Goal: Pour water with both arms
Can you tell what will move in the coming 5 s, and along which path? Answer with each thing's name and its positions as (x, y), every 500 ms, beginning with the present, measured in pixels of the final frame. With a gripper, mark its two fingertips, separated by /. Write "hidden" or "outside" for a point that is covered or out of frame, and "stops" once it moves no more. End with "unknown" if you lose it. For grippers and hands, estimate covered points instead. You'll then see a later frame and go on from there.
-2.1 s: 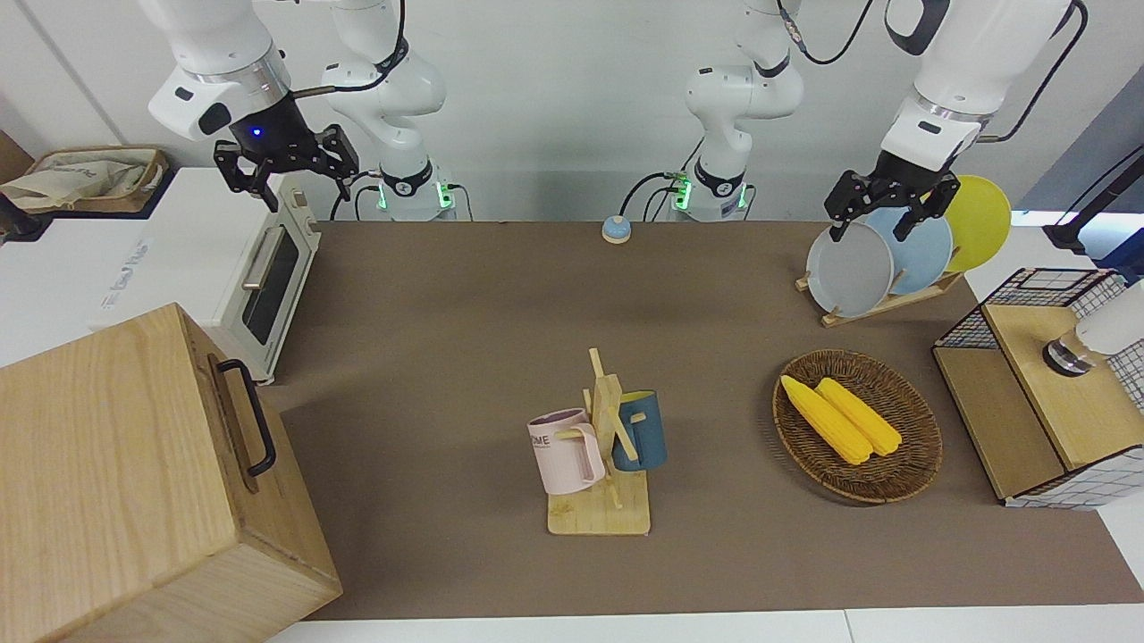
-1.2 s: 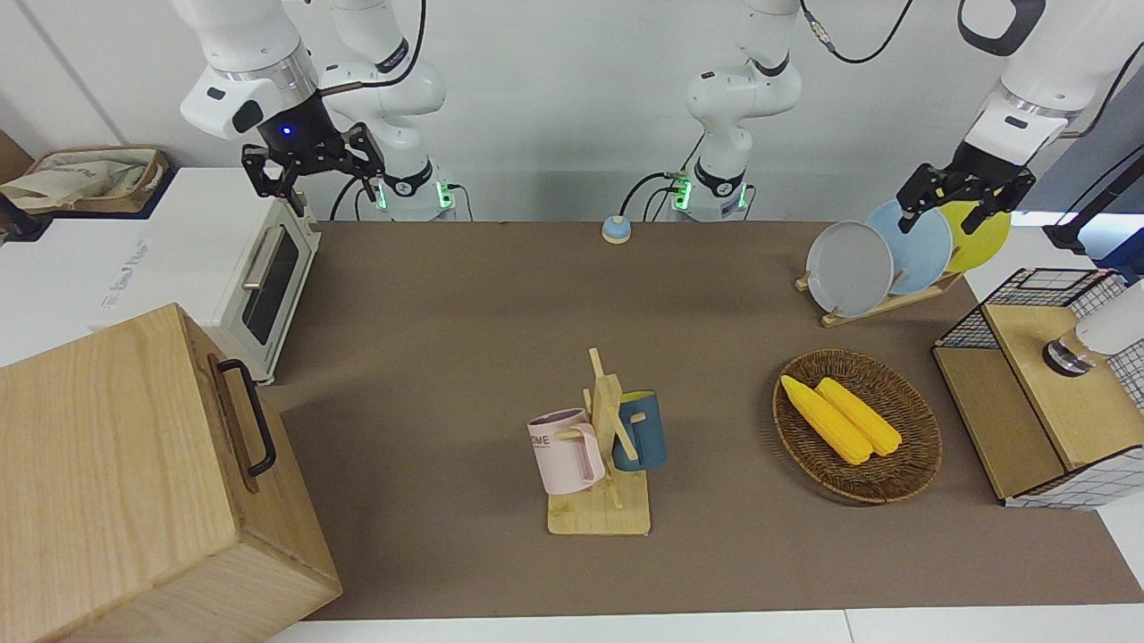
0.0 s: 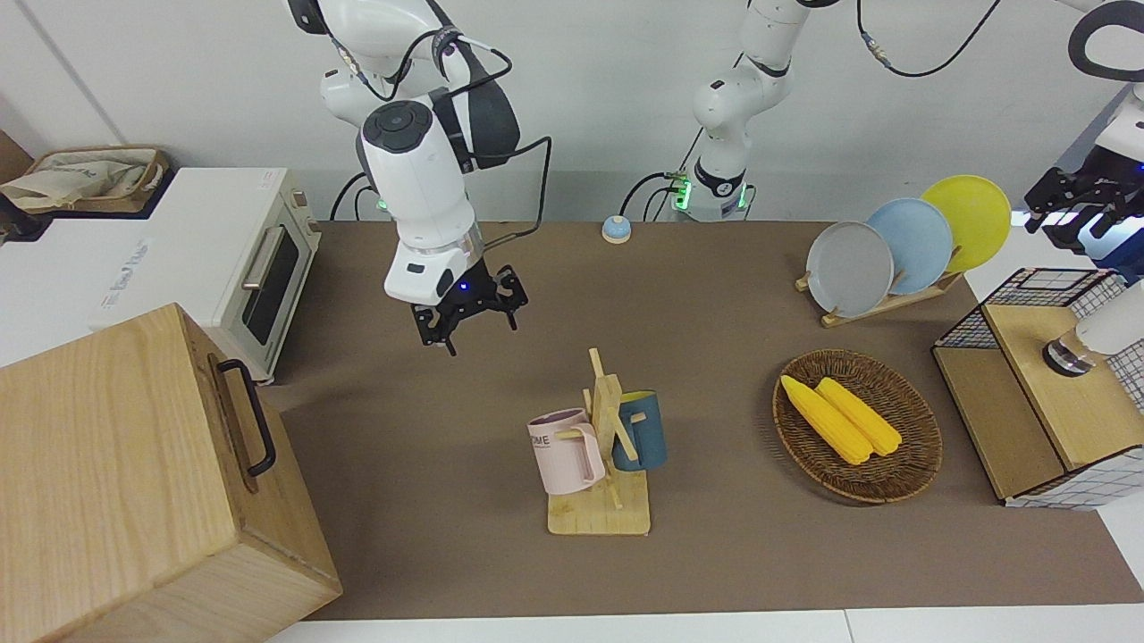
pink mug: (565, 452) (565, 452) (565, 452) (565, 452) (564, 451) (563, 450) (563, 450) (552, 453) (527, 454) (494, 452) (464, 447)
white bottle with metal cap: (1108, 329) (1108, 329) (1108, 329) (1108, 329) (1110, 329) (1113, 331) (1114, 332) (1114, 332) (1117, 322) (1124, 297) (1127, 267)
left gripper: (452, 354)/(515, 329) (471, 394)/(533, 366) (491, 427)/(549, 398) (513, 448)/(555, 420) (526, 446)/(539, 429) (526, 445)/(534, 432) (526, 445)/(534, 432) (513, 448)/(522, 435) (487, 449)/(496, 436) (453, 448)/(462, 435) (425, 444)/(434, 431)
right gripper: (1030, 230)/(1092, 238) (1062, 262)/(1123, 269) (1081, 290)/(1137, 299) (1086, 313)/(1134, 325) (1086, 326)/(1121, 339) (1086, 335)/(1116, 347) (1087, 342)/(1116, 352) (1090, 345)/(1117, 354) (1095, 334)/(1122, 343) (1105, 307)/(1132, 316) (1111, 275)/(1138, 284)

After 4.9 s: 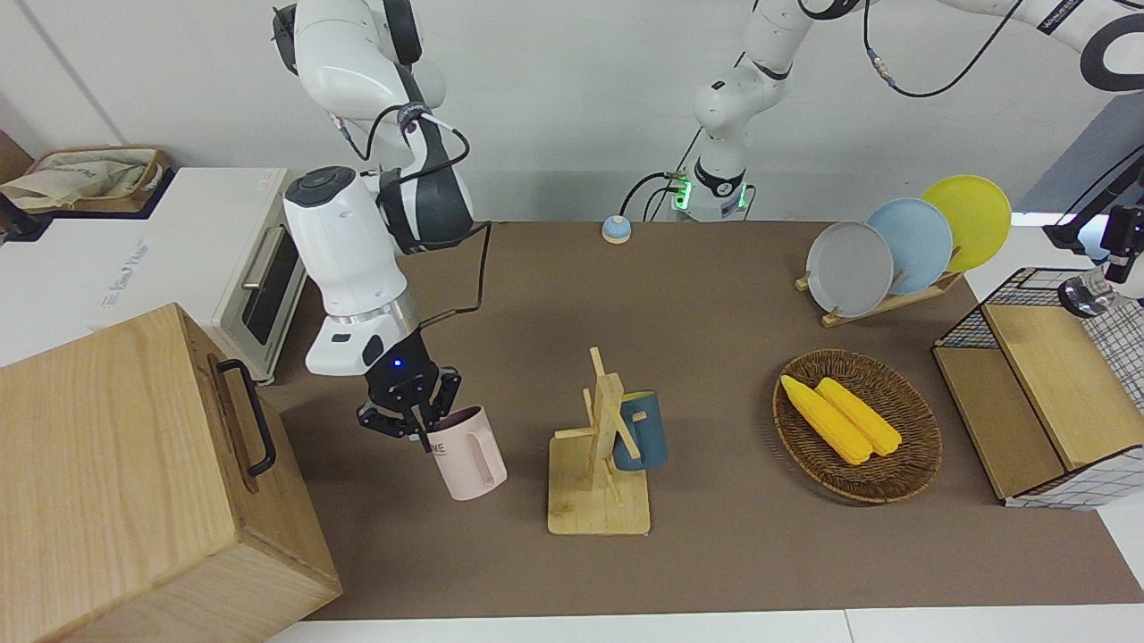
pink mug: (467, 454) (456, 429) (451, 381) (498, 355) (573, 330) (624, 314) (652, 319) (675, 326) stops
white bottle with metal cap: (1130, 271) (1120, 253) (1067, 248) (984, 246) (914, 243) (878, 241) (854, 246) (835, 252) (826, 259) (823, 259) (785, 261)
left gripper: (427, 450)/(436, 438) (419, 427)/(428, 414) (416, 380)/(426, 369) (470, 351)/(481, 341) (547, 323)/(558, 316) (601, 303)/(611, 298) (630, 308)/(641, 304) (649, 313)/(665, 310) (643, 314)/(681, 313) (626, 306)/(684, 306) (554, 288)/(613, 295)
right gripper: (1114, 280)/(1140, 289) (1104, 260)/(1130, 269) (1036, 264)/(1067, 269) (951, 262)/(985, 265) (884, 257)/(922, 260) (848, 254)/(890, 257) (825, 258)/(870, 261) (806, 262)/(853, 266) (797, 270)/(846, 273) (795, 270)/(843, 273) (758, 268)/(808, 271)

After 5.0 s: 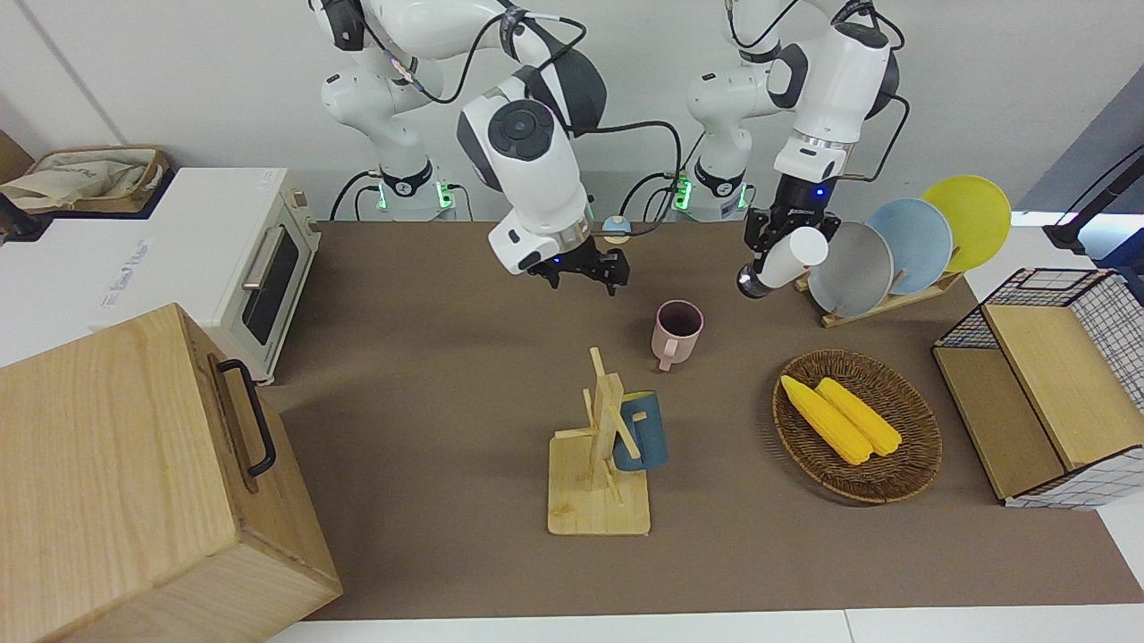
white bottle with metal cap: (785, 261) (734, 255) (708, 252) (704, 254) (700, 259) (698, 263) (697, 266) (696, 268) stops
left gripper: (554, 288)/(613, 295) (451, 294)/(514, 298) (362, 307)/(429, 312) (310, 309)/(378, 312) (295, 303)/(365, 301) (278, 298)/(349, 295) (268, 295)/(341, 293) (267, 292)/(341, 291) (260, 282)/(336, 281) (258, 271)/(335, 271) (270, 271)/(347, 268)
right gripper: (758, 268)/(808, 271) (711, 258)/(760, 261) (687, 254)/(735, 258) (682, 256)/(730, 260) (679, 261)/(727, 263) (675, 265)/(725, 266) (673, 267)/(723, 269) stops

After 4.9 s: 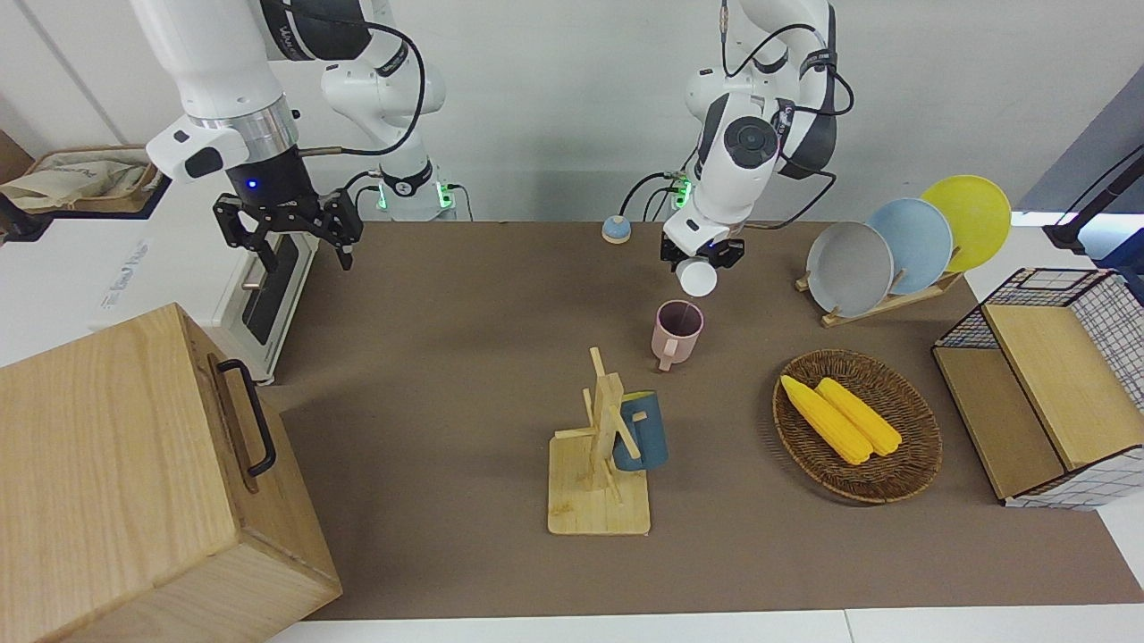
white bottle with metal cap: (695, 275) (697, 274) (699, 273) (701, 270) (702, 268) (732, 272) (795, 282) (880, 271) (973, 263) (1072, 258) (1110, 271)
right gripper: (672, 271)/(720, 275) (674, 271)/(722, 274) (675, 270)/(724, 273) (677, 270)/(726, 272) (677, 270)/(727, 271) (708, 276)/(757, 279) (769, 291)/(816, 294) (851, 286)/(893, 291) (939, 282)/(976, 287) (1039, 277)/(1070, 283) (1084, 282)/(1113, 290)

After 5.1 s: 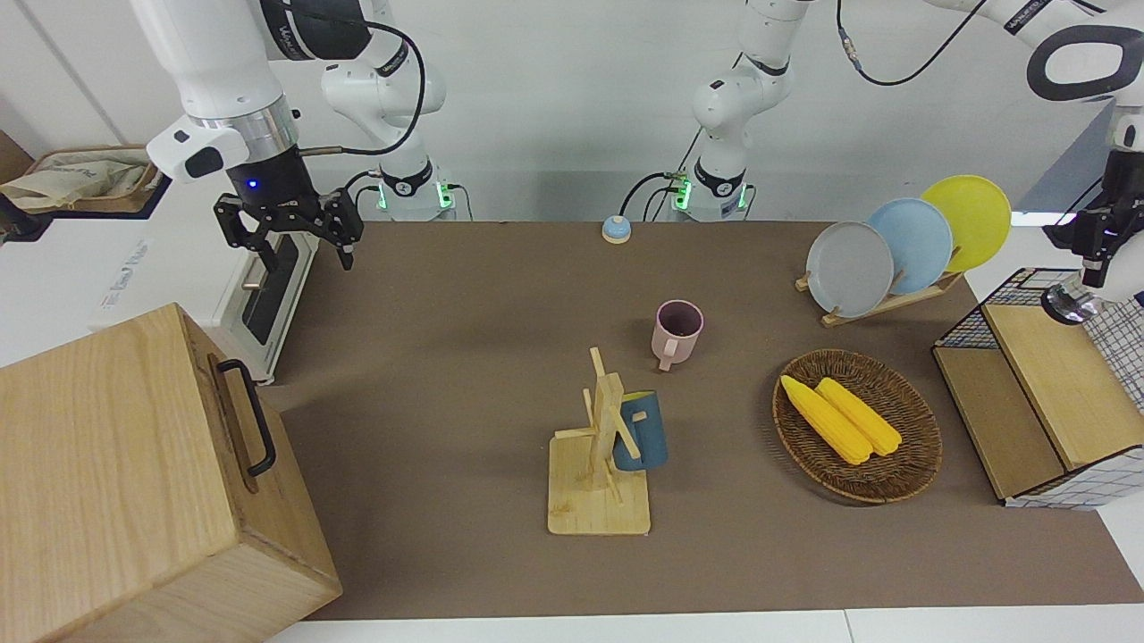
white bottle with metal cap: (1115, 275) (1124, 307) (1126, 329) (1122, 332) (1119, 336) stops
right gripper: (1092, 284)/(1121, 293) (1105, 314)/(1133, 323) (1108, 336)/(1135, 345) (1104, 339)/(1132, 348) (1100, 342)/(1129, 351) (1095, 344)/(1126, 352) (1082, 332)/(1125, 335) (1070, 320)/(1123, 318) (1035, 299)/(1092, 296) (990, 274)/(1047, 270) (940, 256)/(999, 253)

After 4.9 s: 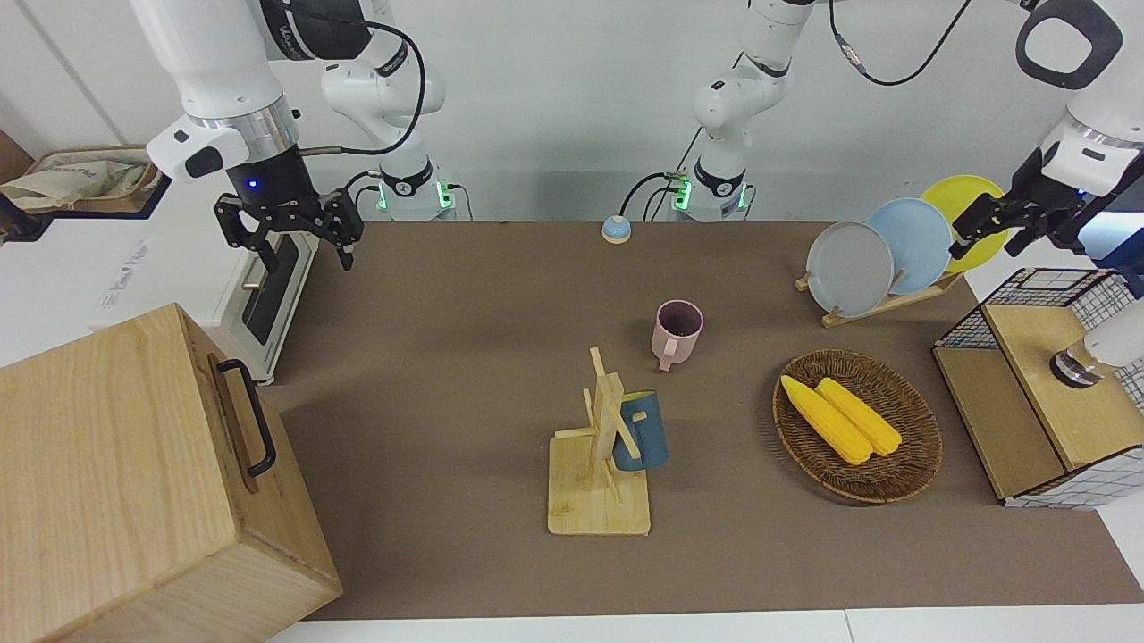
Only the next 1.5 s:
right gripper: (956, 255)/(1013, 252) (898, 259)/(961, 257) (864, 261)/(928, 261) (870, 263)/(931, 259)

